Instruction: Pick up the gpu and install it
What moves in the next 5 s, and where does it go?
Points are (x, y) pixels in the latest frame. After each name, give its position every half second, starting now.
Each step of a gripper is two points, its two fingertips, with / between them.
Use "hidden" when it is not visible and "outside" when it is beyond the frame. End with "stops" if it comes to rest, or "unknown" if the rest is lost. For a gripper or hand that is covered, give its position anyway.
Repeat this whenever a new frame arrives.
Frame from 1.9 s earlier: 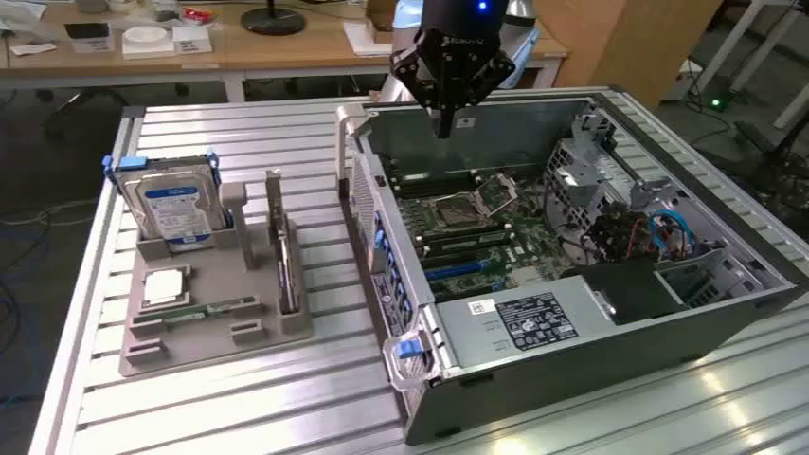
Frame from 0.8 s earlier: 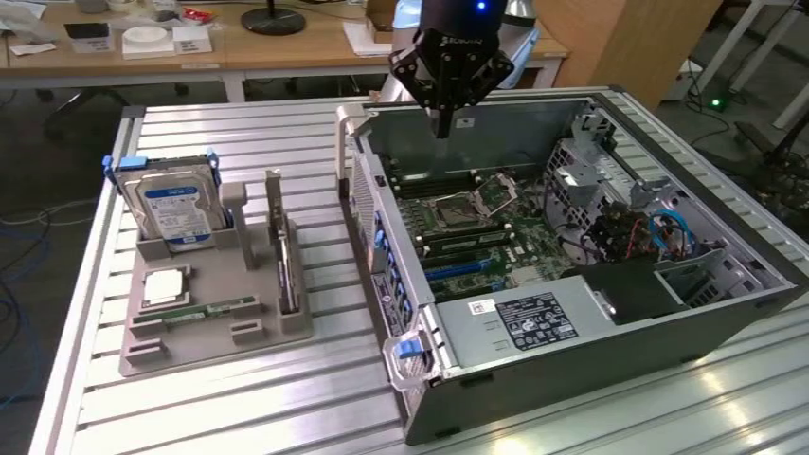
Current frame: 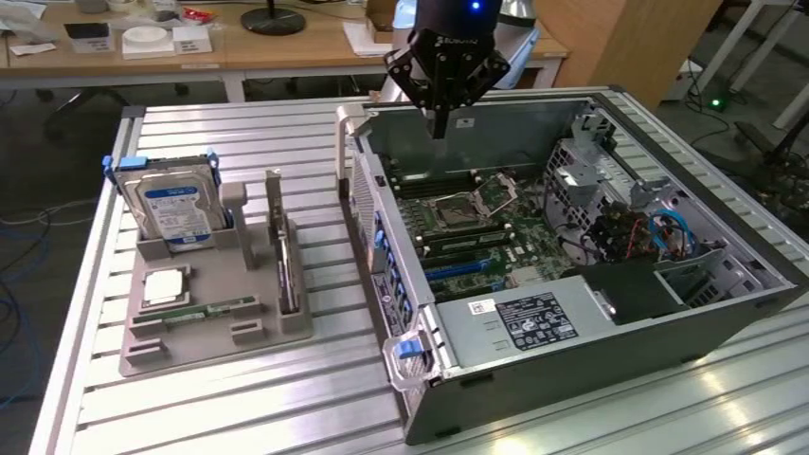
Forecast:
gripper: (435, 133)/(435, 133) (433, 133)/(433, 134) (430, 134)/(430, 134) (429, 134)/(428, 134) (427, 134)/(426, 134) (425, 134)/(425, 134) (422, 134)/(422, 134) (420, 135)/(420, 135) (418, 135)/(418, 135) stops

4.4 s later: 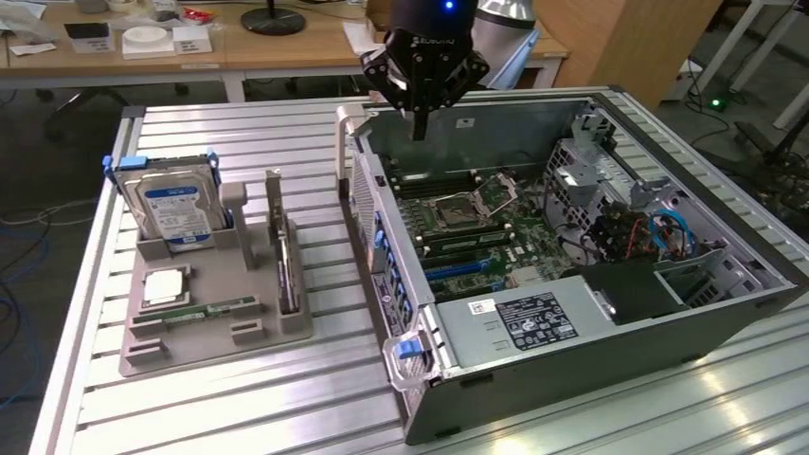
gripper: (416, 135)/(415, 135) (413, 135)/(413, 135) (410, 136)/(410, 136) (407, 136)/(407, 136) (404, 136)/(404, 136) (402, 136)/(402, 136) (399, 137)/(399, 137) (397, 137)/(397, 137) (395, 137)/(394, 137) stops

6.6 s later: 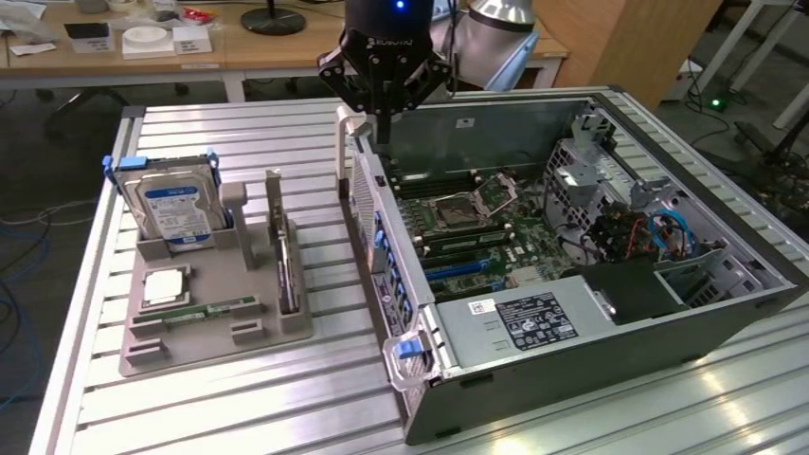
gripper: (380, 139)/(380, 139) (378, 139)/(378, 139) (375, 139)/(375, 139) (373, 139)/(373, 139) (370, 140)/(370, 140) (368, 140)/(367, 140) (365, 140)/(365, 140) (362, 141)/(362, 141) (360, 141)/(360, 141) stops

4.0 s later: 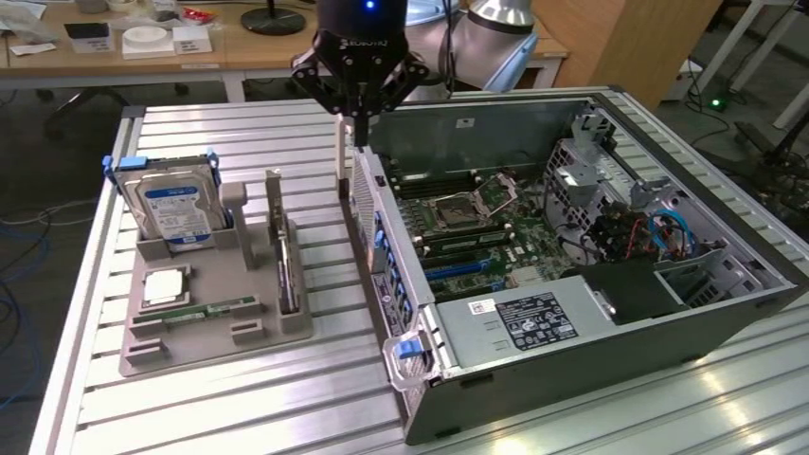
gripper: (360, 141)/(360, 141) (357, 141)/(357, 141) (355, 142)/(355, 142) (352, 142)/(352, 142) (349, 142)/(349, 142) (346, 142)/(346, 142) (344, 143)/(344, 143) (341, 143)/(341, 143) (338, 143)/(338, 143) stops

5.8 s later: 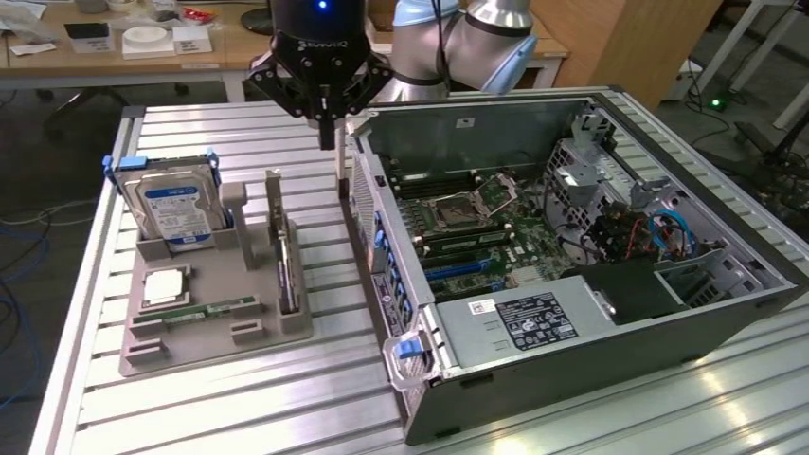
gripper: (327, 144)/(327, 144) (324, 145)/(324, 145) (320, 145)/(320, 145) (317, 145)/(317, 145) (314, 146)/(313, 146) (310, 146)/(310, 146) (307, 147)/(307, 147) (304, 147)/(304, 147) (301, 147)/(300, 147) (297, 148)/(297, 148) (294, 148)/(294, 148)

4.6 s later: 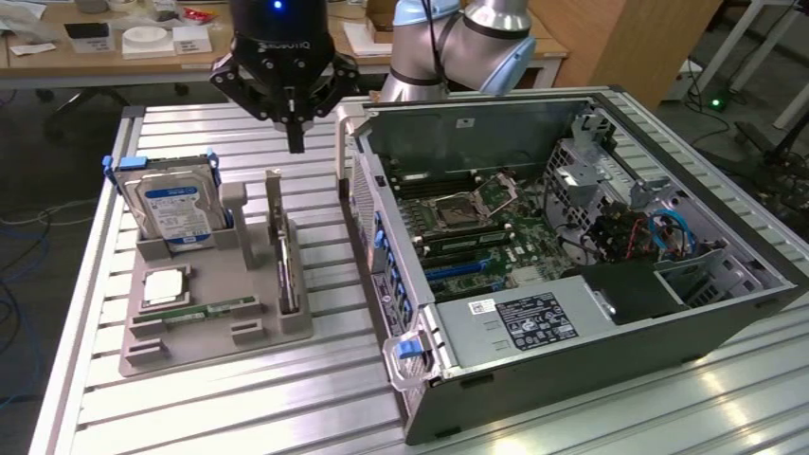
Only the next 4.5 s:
gripper: (297, 148)/(297, 148) (293, 148)/(293, 148) (290, 148)/(290, 148) (288, 149)/(287, 149) (284, 149)/(284, 149) (280, 150)/(279, 150) (274, 150)/(274, 150) stops

